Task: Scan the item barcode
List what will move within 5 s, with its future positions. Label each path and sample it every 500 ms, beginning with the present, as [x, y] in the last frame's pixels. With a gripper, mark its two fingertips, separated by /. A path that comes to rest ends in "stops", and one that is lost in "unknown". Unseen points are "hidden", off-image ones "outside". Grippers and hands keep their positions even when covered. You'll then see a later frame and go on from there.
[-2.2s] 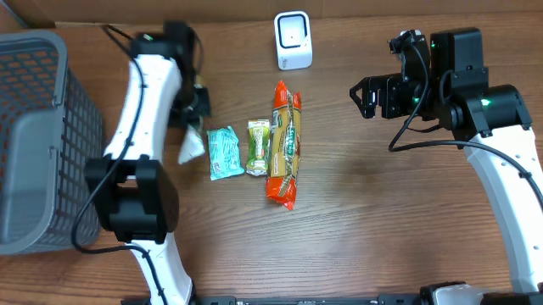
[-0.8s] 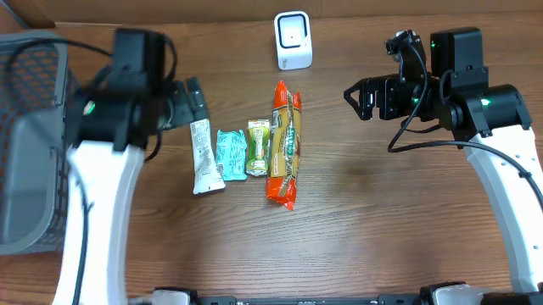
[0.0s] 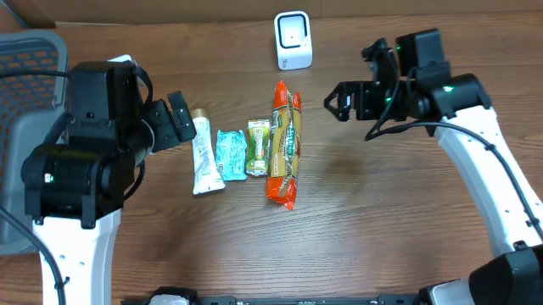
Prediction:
robot's left gripper: [129, 128]/[182, 109] [138, 124]/[189, 107] [146, 122]/[196, 106] [150, 122]/[199, 107] stops
robot's right gripper: [326, 104]/[362, 103] [310, 105]/[345, 105] [310, 105]/[346, 106] [313, 103]/[350, 107] [313, 98]/[349, 106] [313, 100]/[349, 107] [313, 99]/[349, 107] [313, 99]/[349, 107] [313, 99]/[349, 107] [316, 101]/[353, 109] [344, 96]/[381, 109]

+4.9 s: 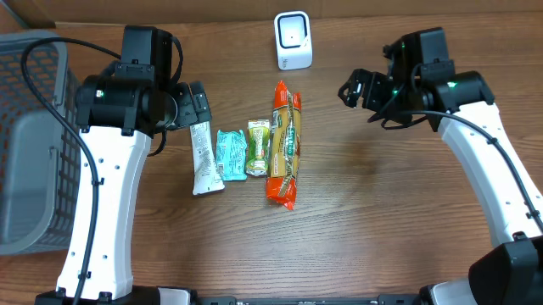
spaghetti pack with orange ends: [284, 145] [284, 145] [284, 145] [284, 145] [284, 145] [284, 145] [285, 145] [286, 146] [301, 150] [319, 156] [330, 159]
robot's right gripper: [340, 94]/[376, 106] [345, 104]/[381, 116] [344, 113]/[380, 123] [341, 107]/[377, 117] [324, 107]/[356, 115] [283, 136]/[318, 137] [274, 142]/[302, 139] [285, 141]/[292, 140] [296, 146]/[299, 145] [328, 143]/[330, 143] [346, 130]/[363, 132]

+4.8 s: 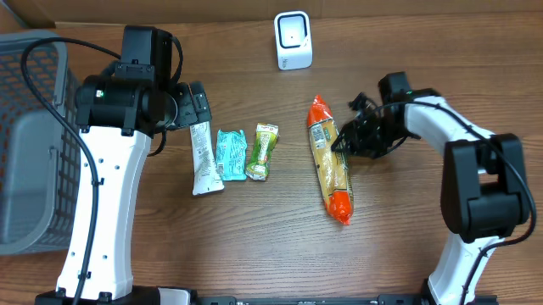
spaghetti pack with orange ends: [330, 159] [330, 159] [329, 159] [329, 159] [329, 159] [330, 159] [319, 152] [311, 105] [308, 63] [305, 48] [309, 48]
robot's left gripper: [151, 122]/[199, 107] [151, 122]/[199, 107] [151, 122]/[199, 107] [151, 122]/[199, 107] [151, 122]/[199, 107] [151, 122]/[199, 107] [151, 122]/[199, 107] [151, 122]/[199, 107] [151, 122]/[199, 107] [151, 122]/[199, 107] [140, 122]/[189, 110]
robot's right gripper: [333, 151]/[345, 153] [326, 142]/[350, 139] [325, 170]/[360, 160] [320, 182]/[353, 173] [317, 178]/[350, 170] [328, 184]/[347, 178] [327, 179]/[333, 178] [301, 125]/[304, 125] [303, 90]/[307, 90] [296, 79]/[302, 77] [304, 79]/[310, 77]

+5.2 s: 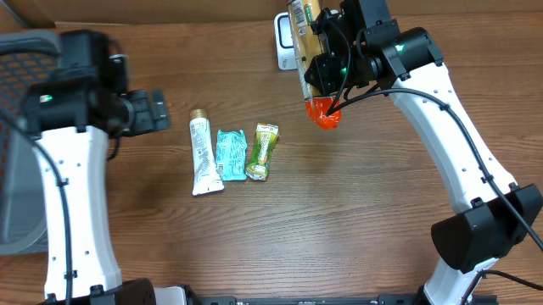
spaghetti pack with orange ends: [312, 47] [318, 47] hidden [326, 20] [320, 25] [321, 27] [319, 40] [349, 43] [419, 92] [454, 126] [456, 123]
robot's left gripper: [114, 128]/[163, 115] [109, 122]/[155, 112] [110, 117]/[156, 110] stops
robot's right gripper: [309, 77]/[315, 74] [315, 74]/[322, 72] [318, 41]/[326, 37] [329, 34]/[333, 29] [341, 34]/[344, 29] [338, 34]/[342, 29] [340, 37]/[343, 32] [326, 74]/[332, 70] [426, 103]/[431, 108] [420, 98]/[432, 136] [328, 91]/[359, 113]

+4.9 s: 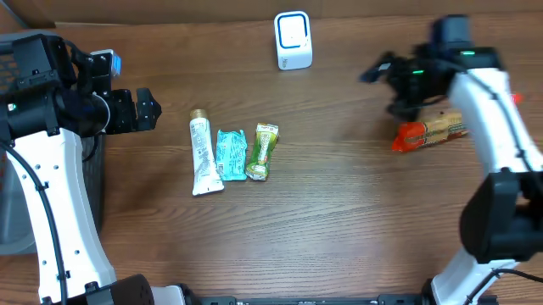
green pouch: [262, 152] [264, 152] [266, 153] [269, 153] [270, 155] [269, 158] [293, 147] [325, 133] [323, 137] stops
robot's right gripper: [360, 80]/[387, 108] [260, 146]/[291, 152] [267, 155]/[295, 158] [274, 157]/[300, 154] [269, 168]/[278, 165] [270, 162]/[274, 161] [303, 150]/[303, 150] [337, 138]/[337, 138] [292, 168]/[305, 159] [281, 139]/[312, 128] [308, 117]/[338, 111]

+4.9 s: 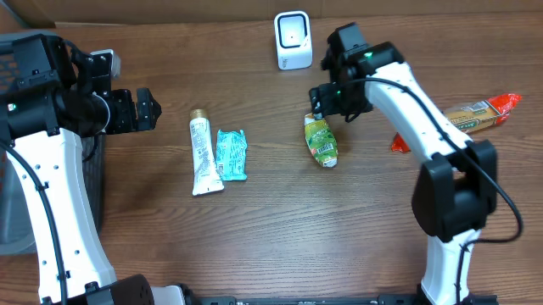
green pouch: [321, 139] [312, 150] [288, 191] [283, 198] [287, 193] [298, 157] [303, 134] [303, 134] [304, 133] [315, 137] [322, 140]
robot's right gripper: [314, 114]/[346, 109] [291, 141]/[314, 134] [267, 205]/[283, 189] [285, 201]/[315, 184] [293, 222]/[312, 210] [328, 166]/[354, 148] [322, 107]/[349, 99] [304, 130]/[321, 139] [287, 132]/[308, 148] [293, 151]/[305, 155] [326, 150]/[343, 145]

